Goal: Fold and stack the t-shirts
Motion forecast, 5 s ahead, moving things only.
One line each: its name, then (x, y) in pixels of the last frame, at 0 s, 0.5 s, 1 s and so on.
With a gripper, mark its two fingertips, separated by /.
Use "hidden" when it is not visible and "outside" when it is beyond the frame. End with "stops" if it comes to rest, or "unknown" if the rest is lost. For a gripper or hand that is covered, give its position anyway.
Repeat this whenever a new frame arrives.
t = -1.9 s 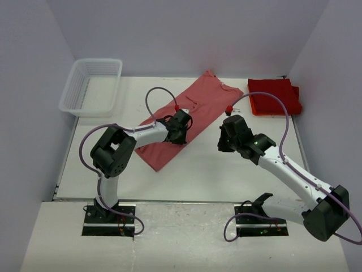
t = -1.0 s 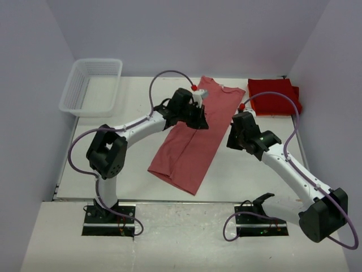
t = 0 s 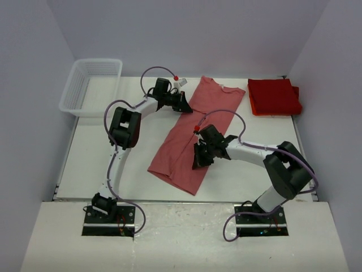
pink t-shirt: (198, 135) (197, 135) (190, 136) (186, 136) (187, 132) stops
robot's left gripper: (193, 112)/(193, 112) (190, 116)/(190, 116) (181, 121)/(181, 121) (170, 121)/(170, 121) (173, 113)/(173, 113) (174, 112)/(174, 112) (175, 120)/(175, 120) (162, 155)/(162, 155) (159, 172)/(159, 172) (163, 179)/(163, 179) (165, 181)/(165, 181)
robot's right gripper: (193, 168)/(193, 168) (195, 169)/(195, 169) (196, 167)/(196, 167) (201, 162)/(201, 162) (203, 164)/(203, 164) (203, 159)/(205, 159) (192, 170)/(198, 169) (187, 174)/(196, 173) (181, 169)/(191, 167) (179, 167)/(188, 165) (177, 168)/(186, 167)

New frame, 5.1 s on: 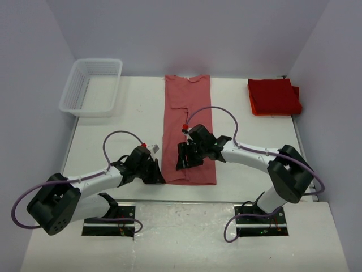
robot's right gripper: (177, 169)/(185, 167) (179, 175)/(186, 174) (179, 176)/(185, 175) (179, 177)/(185, 175) (178, 176)/(184, 175) (178, 177)/(183, 176) (182, 176)/(182, 176) (182, 177)/(182, 177) (180, 181)/(180, 181) (179, 182)/(185, 180) (185, 179)/(201, 175)

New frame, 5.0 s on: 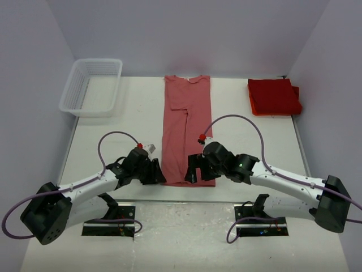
pink t-shirt: (187, 133) (187, 133) (187, 133) (187, 133) (187, 133) (187, 133) (187, 139) (187, 130) (187, 122) (188, 118) (188, 116)
robot's left gripper: (159, 181)/(165, 181) (162, 181)/(168, 180) (165, 182)/(166, 182) (166, 182)/(166, 182) (166, 182)/(166, 182) (165, 183)/(165, 183) (161, 186)/(161, 186) (162, 178)/(162, 178) (166, 134)/(166, 134) (172, 120)/(172, 120) (168, 118)/(169, 118)
robot's right gripper: (185, 179)/(201, 175) (201, 186)/(218, 187) (209, 177)/(226, 181) (206, 177)/(222, 182) (207, 179)/(215, 181) (211, 182)/(211, 182) (210, 187)/(210, 187) (209, 174)/(209, 174) (209, 137)/(209, 137) (207, 120)/(207, 120) (209, 124)/(210, 124)

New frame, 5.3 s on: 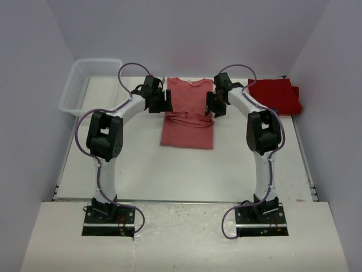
robot's left gripper: (161, 112)/(173, 111) (181, 120)/(182, 120) (191, 140)/(191, 140) (187, 143)/(187, 143) (186, 145)/(186, 145) (183, 151)/(183, 151) (182, 153)/(182, 153) (184, 154)/(184, 154) (183, 154)/(183, 154) (184, 156)/(184, 156) (188, 142)/(189, 142)
robot's right gripper: (206, 115)/(215, 117) (212, 111)/(213, 111) (197, 124)/(197, 124) (192, 127)/(192, 127) (191, 128)/(191, 128) (186, 118)/(186, 118) (199, 109)/(199, 109) (202, 127)/(202, 127) (200, 132)/(200, 132) (194, 108)/(194, 108) (203, 119)/(212, 120)

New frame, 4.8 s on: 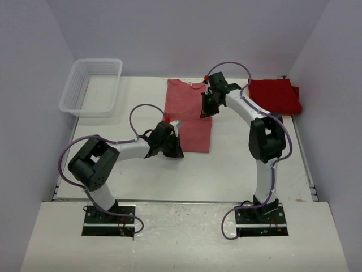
pink t-shirt: (187, 117) (187, 117) (187, 117) (187, 117) (187, 117) (187, 117) (186, 124) (183, 133) (181, 141) stops
robot's left gripper: (183, 156)/(183, 156) (168, 126)/(171, 126) (170, 130)/(170, 130) (179, 122)/(179, 122) (177, 115)/(177, 115) (176, 114)/(176, 114) (174, 117)/(174, 117) (168, 130)/(168, 130) (170, 139)/(170, 139) (163, 132)/(170, 132) (157, 137)/(165, 136)
robot's right gripper: (201, 117)/(201, 117) (205, 135)/(217, 136) (202, 144)/(202, 144) (194, 140)/(194, 140) (191, 143)/(191, 143) (194, 145)/(194, 145) (195, 149)/(195, 149) (196, 162)/(196, 162) (197, 174)/(197, 174) (194, 167)/(204, 166) (201, 174)/(211, 175)

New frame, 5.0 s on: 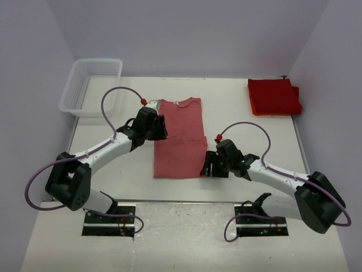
pink t-shirt: (180, 140) (180, 140) (180, 140) (180, 140) (180, 140) (179, 141) (179, 146) (180, 147) (181, 148) (180, 141) (179, 131)
robot's left gripper: (158, 134)/(167, 133) (149, 151)/(158, 151) (146, 158)/(157, 158) (147, 174)/(159, 172) (152, 175)/(161, 174) (156, 176)/(156, 176) (157, 177)/(157, 177) (153, 182)/(153, 182) (152, 178)/(152, 178) (160, 139)/(160, 139) (160, 114)/(160, 114)
robot's right gripper: (201, 174)/(211, 175) (196, 169)/(205, 171) (204, 174)/(204, 174) (204, 174)/(204, 174) (204, 174)/(204, 174) (204, 174)/(204, 174) (202, 180)/(202, 180) (205, 187)/(205, 187) (206, 186)/(206, 186) (203, 144)/(203, 144) (201, 124)/(201, 124)

